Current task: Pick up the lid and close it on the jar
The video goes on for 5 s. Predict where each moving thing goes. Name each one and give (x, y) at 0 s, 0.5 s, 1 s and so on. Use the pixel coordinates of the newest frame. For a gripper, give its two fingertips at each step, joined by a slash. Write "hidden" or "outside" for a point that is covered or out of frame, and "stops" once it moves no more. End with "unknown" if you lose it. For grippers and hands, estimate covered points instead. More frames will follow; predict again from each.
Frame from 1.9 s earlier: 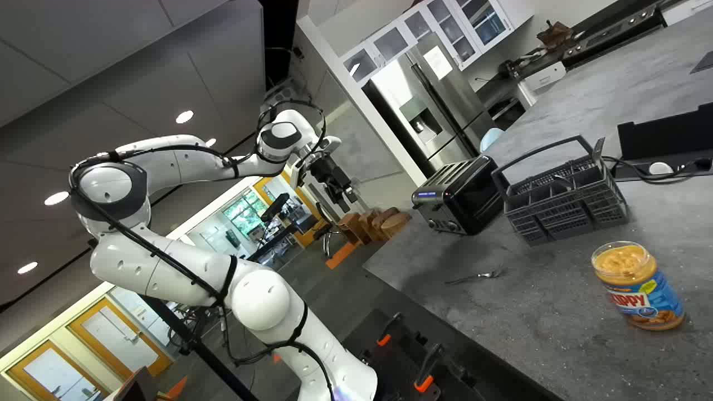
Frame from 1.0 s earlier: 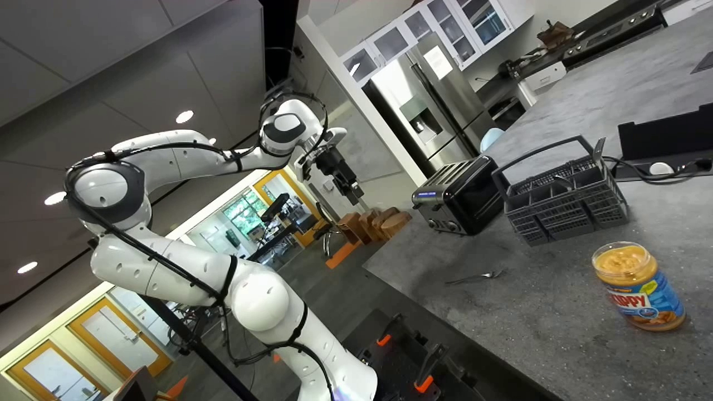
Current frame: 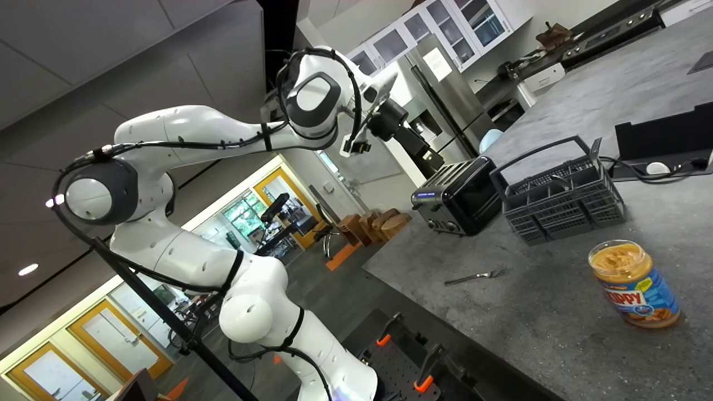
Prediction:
gripper: (442, 164)/(439, 160) (444, 163)/(442, 159) (516, 161)/(511, 145) (638, 193)/(626, 159) outside outside outside outside outside outside outside

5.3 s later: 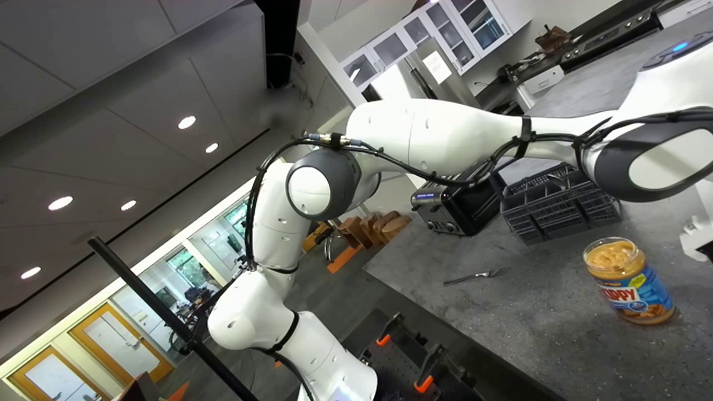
blue jar lid: hidden hidden hidden hidden hidden (664, 190) (643, 205) (621, 220) (601, 234) (590, 240) (593, 244)
gripper: outside outside outside outside outside (651, 203)/(625, 188) (630, 217)/(606, 201) (621, 228)/(598, 211) (606, 246)/(584, 227) (593, 251)/(571, 230) (596, 255)/(574, 233)

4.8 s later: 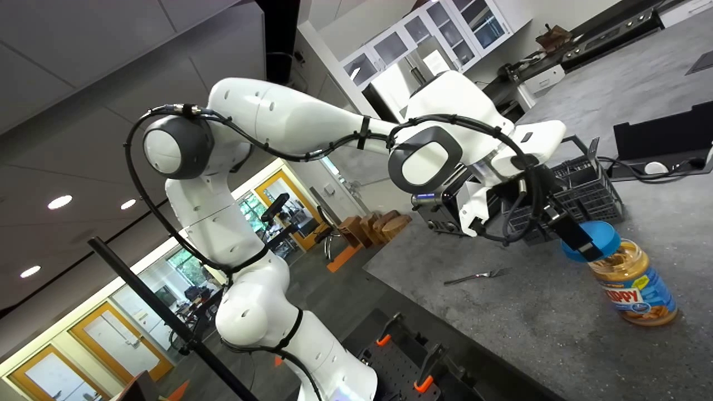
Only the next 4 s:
blue jar lid: (590, 242) (596, 248) (601, 249) (606, 249) stops
gripper: (595, 253)/(573, 231) (600, 260)/(578, 237) (610, 264)/(587, 241) (615, 262)/(591, 240) (614, 260)/(591, 237) (614, 260)/(591, 238) (613, 262)/(589, 239) (613, 262)/(585, 234) (597, 236)/(570, 211)

